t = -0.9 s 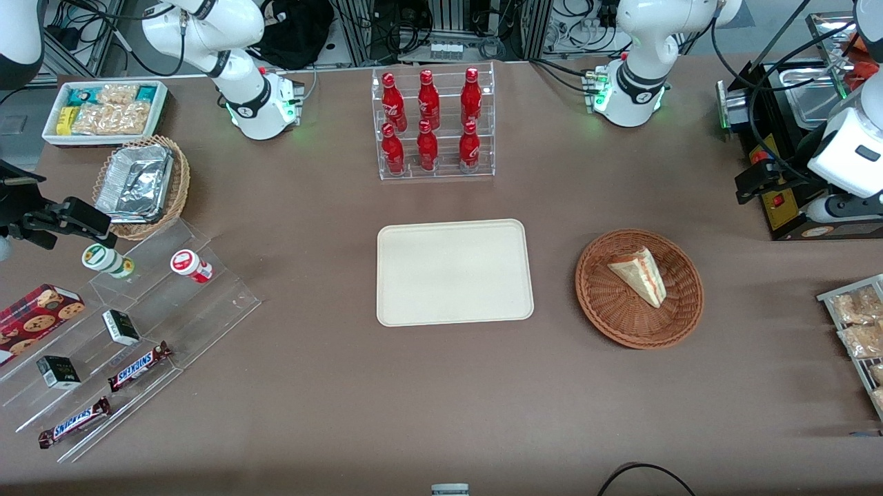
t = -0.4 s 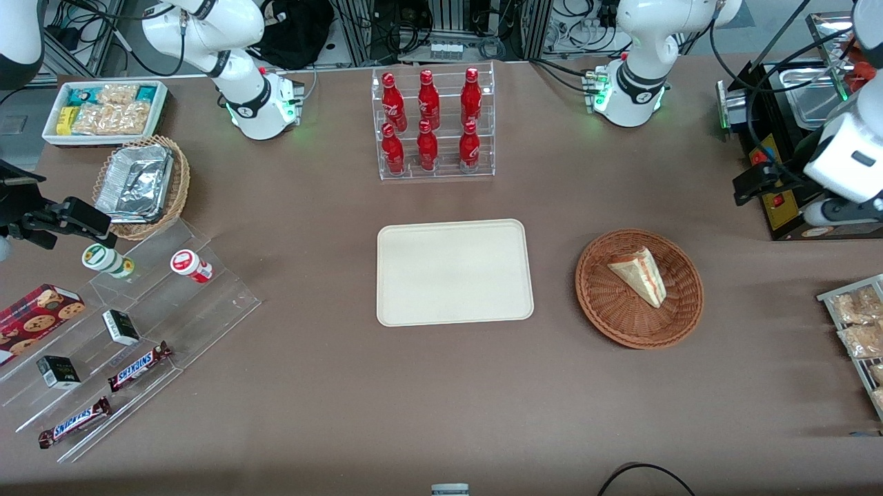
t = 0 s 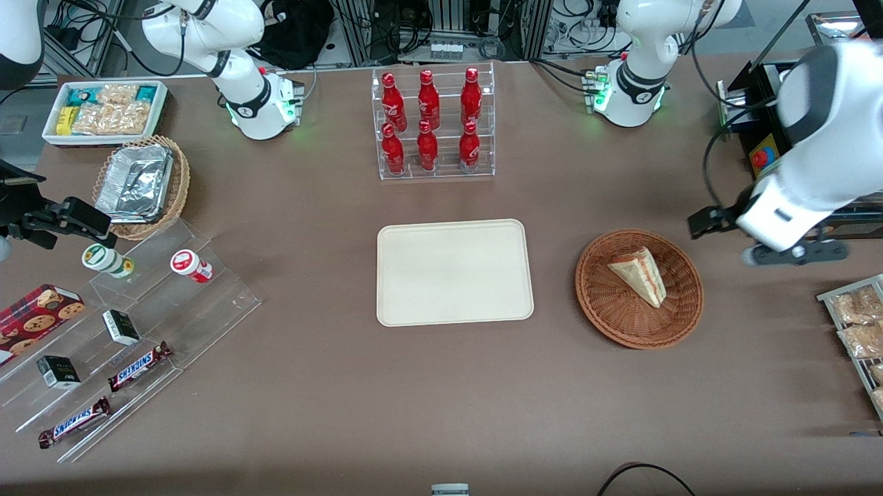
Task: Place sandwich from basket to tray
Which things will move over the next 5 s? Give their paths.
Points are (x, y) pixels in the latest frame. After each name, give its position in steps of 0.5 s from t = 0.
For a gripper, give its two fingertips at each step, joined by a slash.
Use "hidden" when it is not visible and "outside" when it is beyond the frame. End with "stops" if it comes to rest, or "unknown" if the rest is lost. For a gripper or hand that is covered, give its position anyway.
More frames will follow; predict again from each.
triangular sandwich: (640, 276) (640, 276) (640, 276) (640, 276) (641, 276) (643, 277) (634, 268) (578, 260) (498, 261) (468, 262) (457, 263)
gripper: (695, 234)/(746, 230) (655, 267)/(689, 244) (641, 264)/(669, 239) (629, 273)/(655, 249) (626, 276)/(652, 252) (635, 272)/(648, 260) (651, 253)/(656, 249) (571, 237)/(578, 235) (491, 239)/(496, 239) (464, 243)/(469, 243) (456, 247)/(461, 246)

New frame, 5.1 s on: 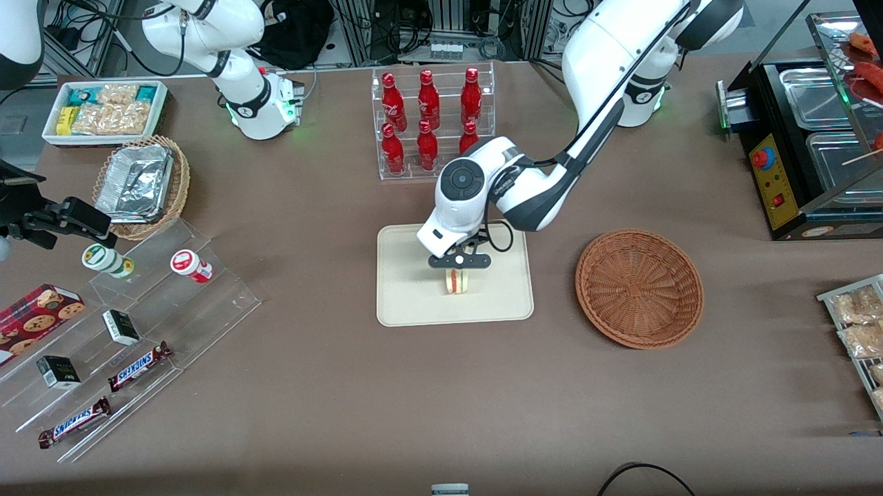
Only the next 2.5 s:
gripper: (457, 247)/(461, 247) (451, 248)/(469, 247) (472, 248)/(513, 239) (543, 235)/(586, 214) (643, 213)/(693, 191) (717, 183)/(774, 173)

